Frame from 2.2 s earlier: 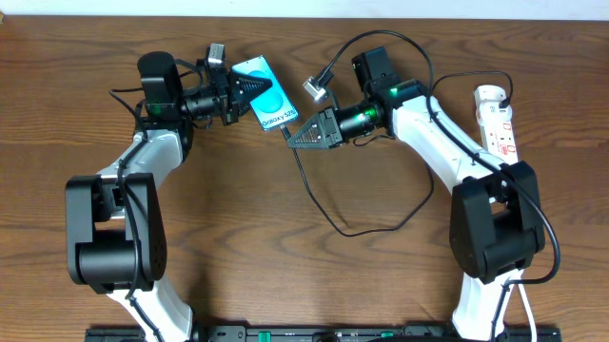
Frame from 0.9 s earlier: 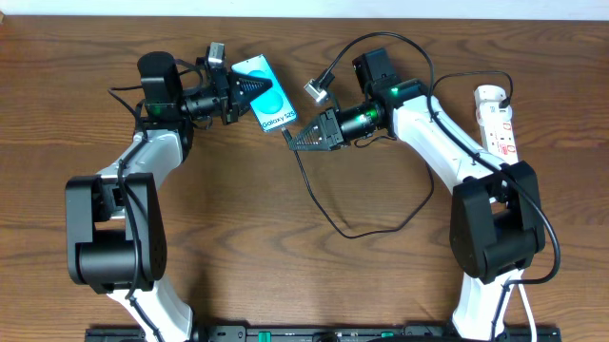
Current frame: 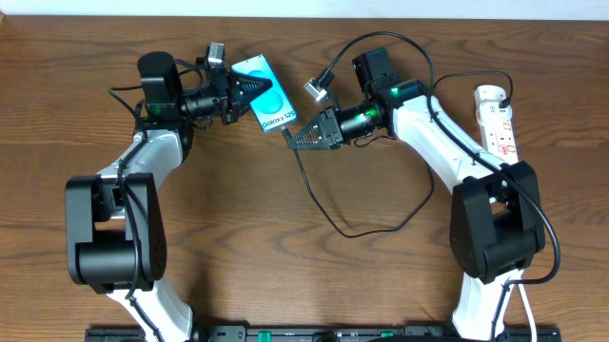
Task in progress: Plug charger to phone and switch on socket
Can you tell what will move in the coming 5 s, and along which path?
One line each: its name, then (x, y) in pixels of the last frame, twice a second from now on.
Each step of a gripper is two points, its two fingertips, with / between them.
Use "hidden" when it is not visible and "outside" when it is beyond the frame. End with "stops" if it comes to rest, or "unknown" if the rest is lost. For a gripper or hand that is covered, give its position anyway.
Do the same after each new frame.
blue-screen Galaxy phone: (265, 93) (265, 93) (264, 93) (263, 91) (261, 86) (261, 83) (263, 83) (270, 95) (283, 120) (290, 137) (284, 154)
black charger cable plug: (286, 134) (286, 134) (286, 133) (285, 131) (283, 127) (283, 124) (284, 125) (289, 137) (296, 161) (302, 176) (294, 192)
robot's left gripper: (270, 85)/(270, 84) (270, 85)/(270, 84) (270, 85)/(270, 84) (270, 85)/(270, 84) (271, 85)/(272, 85) (273, 86)/(273, 85) (273, 86)/(274, 85) (277, 90)/(277, 90) (292, 124)/(292, 124) (299, 140)/(300, 139) (290, 160)/(291, 160)
robot's right gripper: (291, 144)/(291, 144) (290, 144)/(290, 144) (289, 143)/(289, 143) (287, 137)/(287, 137) (287, 135)/(287, 135) (286, 132)/(286, 132) (285, 130)/(286, 131) (297, 121)/(302, 124) (332, 110)/(340, 115) (335, 116)/(346, 121) (335, 119)/(346, 124)

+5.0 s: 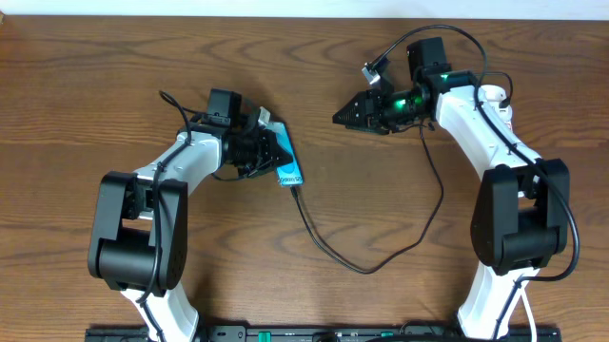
robot's left gripper: (290, 160)/(291, 160) (288, 166)/(289, 166) (288, 169)/(290, 168) (285, 171)/(294, 166) (280, 169)/(299, 160) (269, 166)/(293, 157) (245, 163)/(277, 153) (211, 148)/(250, 138) (206, 158)/(252, 147) stops
robot's right gripper: (335, 119)/(346, 124) (332, 121)/(342, 126) (332, 121)/(344, 126) (333, 122)/(344, 126) (333, 122)/(344, 126) (333, 122)/(344, 126) (335, 124)/(345, 127) (395, 105)/(412, 107) (521, 122)/(539, 134) (528, 138)/(544, 151) (527, 126)/(547, 139)

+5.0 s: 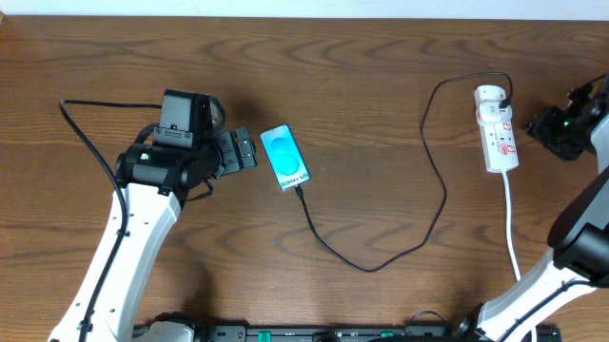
robot's right gripper: (527, 126)/(547, 139) (519, 127)/(541, 138) (514, 123)/(536, 131) (512, 124)/(535, 133) (511, 125)/(533, 133) (510, 126)/(531, 135) (517, 127)/(537, 139) (516, 126)/(537, 136) (516, 125)/(537, 136) (511, 121)/(531, 132) (510, 121)/(531, 132)

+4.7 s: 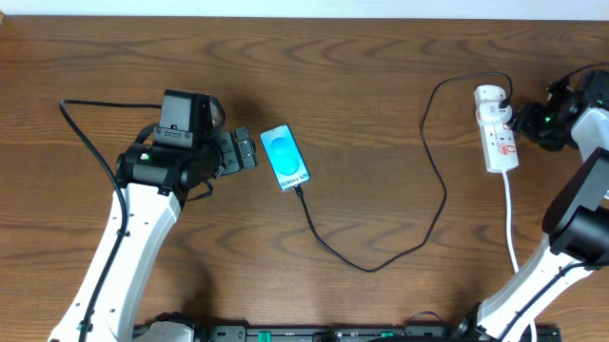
robot's right gripper: (511, 121)/(531, 132) (510, 122)/(530, 133) (510, 122)/(531, 133) (509, 122)/(530, 132) (507, 123)/(528, 134) (492, 128)/(512, 138) (496, 128)/(515, 137) (510, 121)/(528, 134) (517, 123)/(536, 135) stops

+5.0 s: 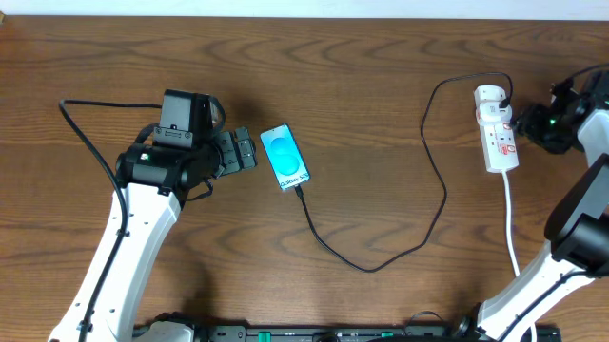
robot's right gripper: (514, 123)/(534, 134) (539, 121)/(557, 138) (525, 121)/(549, 134) (510, 120)/(539, 128) (510, 122)/(539, 132) (510, 123)/(538, 133) (509, 124)/(538, 134) (508, 123)/(539, 132) (508, 124)/(539, 133) (507, 124)/(538, 133) (481, 128)/(509, 135)

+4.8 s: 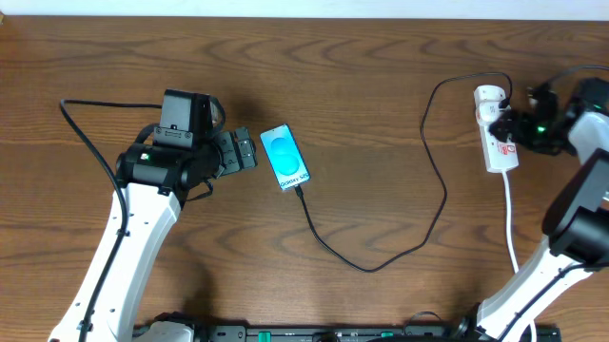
robot's left gripper: (205, 158)/(252, 147) (205, 158)/(252, 147) (205, 158)/(252, 147) (205, 158)/(252, 147) (205, 158)/(252, 148) (205, 159)/(252, 148) (205, 158)/(252, 147) (205, 159)/(252, 148) (205, 159)/(252, 148) (205, 159)/(252, 148) (176, 164)/(226, 151)
robot's right gripper: (488, 128)/(517, 137) (481, 128)/(510, 135) (489, 130)/(521, 143) (521, 108)/(560, 121) (479, 134)/(526, 138) (471, 228)/(531, 229) (464, 211)/(531, 195) (428, 205)/(478, 196) stops

